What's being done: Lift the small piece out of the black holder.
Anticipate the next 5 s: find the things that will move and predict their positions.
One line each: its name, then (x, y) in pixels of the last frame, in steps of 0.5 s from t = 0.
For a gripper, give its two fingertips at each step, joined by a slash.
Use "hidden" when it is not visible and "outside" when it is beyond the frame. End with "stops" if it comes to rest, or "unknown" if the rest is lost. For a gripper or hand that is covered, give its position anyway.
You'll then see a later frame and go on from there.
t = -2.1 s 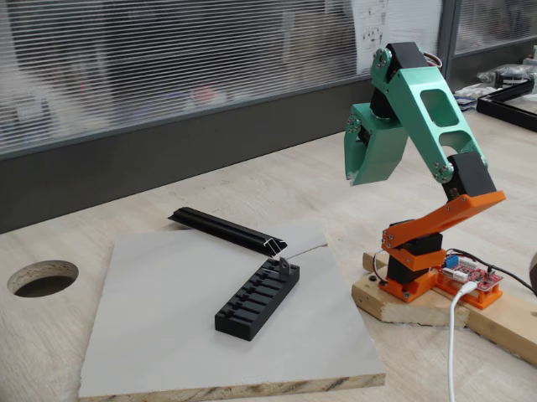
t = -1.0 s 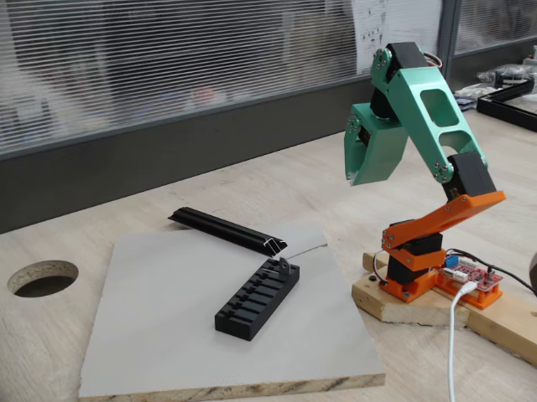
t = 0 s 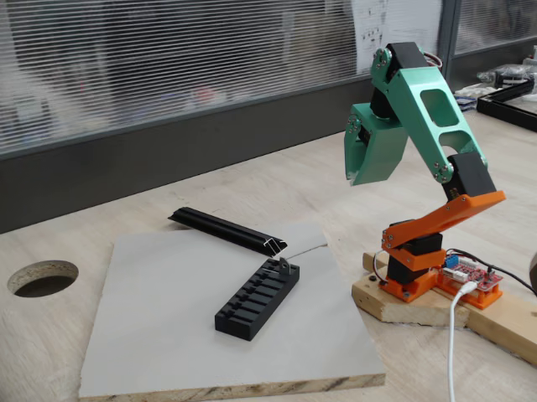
gripper: (373, 187)/(373, 187) (361, 192)/(361, 192) (342, 204)/(342, 204) (339, 216)/(339, 216) (339, 216)/(339, 216) (318, 226)/(319, 226) (312, 245)/(313, 246) (317, 256)/(317, 256) (310, 257)/(311, 257) (307, 258)/(326, 267) (293, 265)/(311, 275)

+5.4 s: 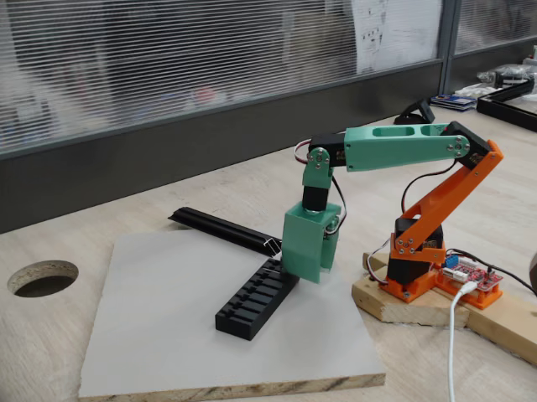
small metal bracket: (280, 269) (280, 269) (280, 269) (280, 269) (280, 269) (280, 269) (280, 269) (277, 269) (273, 263) (270, 255) (272, 256)
gripper: (310, 283)/(329, 291) (311, 284)/(330, 292) (296, 273)/(315, 282) (296, 273)/(317, 281) (303, 279)/(324, 286) (301, 279)/(322, 286) (308, 287)/(329, 293) (308, 285)/(308, 285) (298, 276)/(298, 276) (292, 264)/(292, 264) (292, 264)/(292, 264)

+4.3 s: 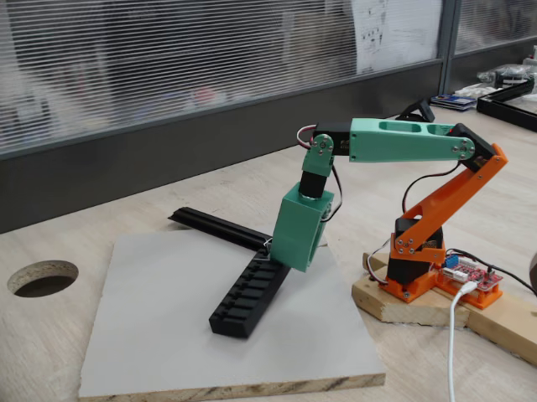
small metal bracket: (270, 256) (269, 253) (275, 260) (279, 267) (257, 245) (234, 210) (231, 166) (235, 137) (238, 118) (239, 107) (239, 107)
black slotted holder: (249, 293) (249, 291) (253, 296) (258, 301) (252, 304) stops
gripper: (294, 268)/(294, 268) (292, 264)/(292, 264) (296, 270)/(296, 270) (300, 275)/(300, 275) (276, 250)/(276, 250) (254, 219)/(254, 219) (246, 182)/(246, 182) (253, 161)/(253, 161) (252, 132)/(252, 132) stops

